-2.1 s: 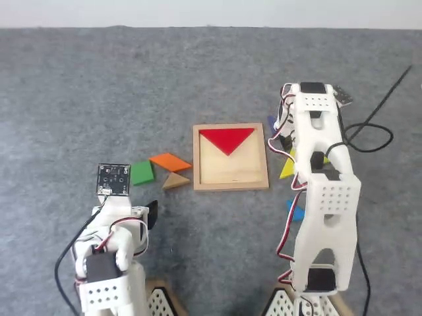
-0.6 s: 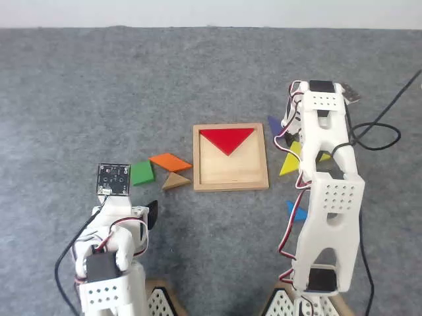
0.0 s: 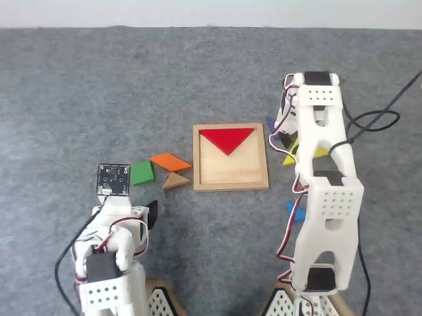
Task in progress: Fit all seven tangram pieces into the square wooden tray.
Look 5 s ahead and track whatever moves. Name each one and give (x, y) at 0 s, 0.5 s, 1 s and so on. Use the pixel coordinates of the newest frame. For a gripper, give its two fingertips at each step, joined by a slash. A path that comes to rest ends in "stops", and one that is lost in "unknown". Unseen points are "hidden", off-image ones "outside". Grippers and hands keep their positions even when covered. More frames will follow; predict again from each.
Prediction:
yellow large triangle: (306, 150) (306, 150) (307, 150) (308, 149) (323, 147) (338, 146) (347, 145) stops
right gripper: (288, 146)/(316, 138) (296, 134)/(319, 140) (296, 134)/(320, 141) (296, 135)/(321, 142) (312, 134)/(336, 140) (328, 133)/(351, 139) (338, 132)/(360, 138) (339, 132)/(361, 139) (344, 132)/(364, 141) (334, 135)/(359, 142) (317, 139)/(350, 142)

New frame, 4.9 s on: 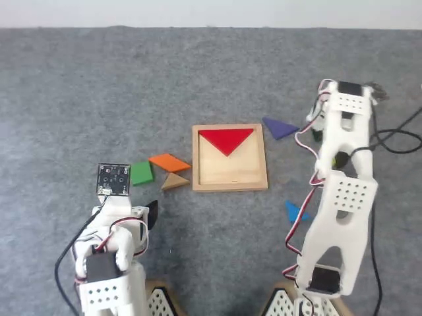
yellow large triangle: (345, 147) (345, 147) (345, 147) (345, 147) (345, 147) (344, 147) (334, 152) (312, 164) (304, 171) hidden (304, 172)
right gripper: (317, 140)/(350, 142) (315, 136)/(349, 140) (329, 136)/(357, 139) (330, 133)/(357, 139) (335, 132)/(359, 140) (343, 133)/(360, 147) (323, 138)/(344, 154) (286, 155)/(314, 157) (260, 166)/(292, 153) (274, 182)/(305, 165) (282, 180)/(309, 164)

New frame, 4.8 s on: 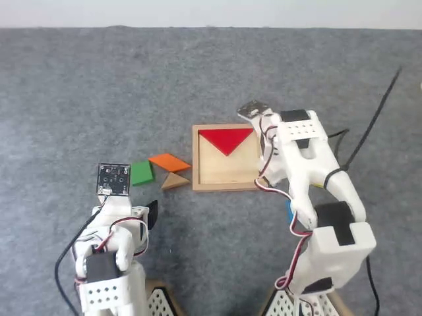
yellow large triangle: (304, 172) (304, 172) (304, 172) (303, 171) (303, 171) (305, 166) (251, 159) (216, 159) (212, 164) stops
right gripper: (277, 182)/(308, 165) (290, 177)/(311, 164) (292, 173)/(310, 163) (290, 170)/(309, 162) (291, 168)/(309, 162) (280, 165)/(310, 157) (242, 167)/(254, 149) (222, 172)/(220, 147) (229, 174)/(216, 150) (233, 171)/(214, 149) (233, 162)/(218, 144)

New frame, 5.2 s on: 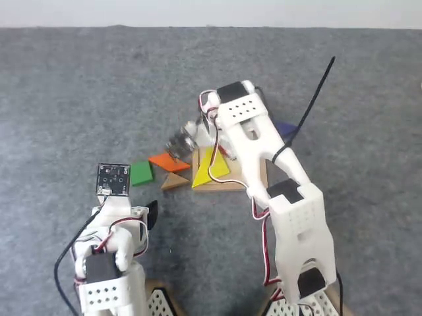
yellow large triangle: (211, 166) (211, 166) (211, 166) (210, 165) (210, 159) stops
left gripper: (156, 201)/(150, 204) (156, 201)/(150, 204) (156, 201)/(150, 204) (156, 201)/(150, 204) (156, 201)/(150, 204) (156, 201)/(150, 204) (155, 201)/(149, 204) (149, 199)/(137, 198) (133, 190)/(94, 176) (132, 181)/(93, 161) (148, 175)/(117, 155)
right gripper: (233, 157)/(221, 142) (222, 151)/(231, 144) (213, 166)/(222, 158) (213, 174)/(222, 167) (216, 164)/(225, 157) (231, 156)/(240, 150) (280, 142)/(290, 137) (279, 150)/(289, 146) (291, 201)/(301, 197) (306, 209)/(315, 206) (309, 211)/(318, 208)

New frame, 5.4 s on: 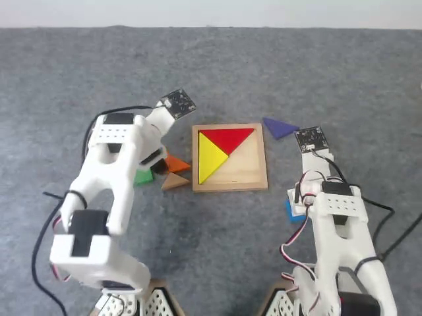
orange parallelogram: (170, 162) (169, 155) (169, 153) (167, 153) (163, 146) (170, 156) (185, 191) (171, 210) (173, 215) (174, 219) (175, 219)
left gripper: (164, 171)/(141, 153) (172, 166)/(154, 147) (175, 162)/(161, 145) (174, 159)/(160, 146) (171, 148)/(158, 139) (179, 159)/(164, 149) (194, 195)/(180, 184) (178, 213)/(167, 202) (171, 211)/(159, 200) (163, 209)/(150, 198) (166, 218)/(145, 201)

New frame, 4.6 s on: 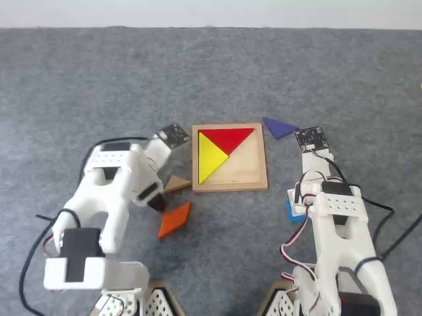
orange parallelogram: (175, 220) (175, 219) (177, 217) (168, 206) (168, 204) (172, 202) (173, 198) (173, 197) (173, 197) (172, 198) (170, 200)
left gripper: (162, 209)/(148, 197) (169, 221)/(148, 203) (184, 237)/(162, 211) (164, 219)/(148, 198) (168, 216)/(153, 196) (173, 211)/(161, 194) (176, 200)/(165, 189) (177, 199)/(166, 188) (179, 201)/(166, 188) (179, 203)/(166, 189) (177, 206)/(165, 192)

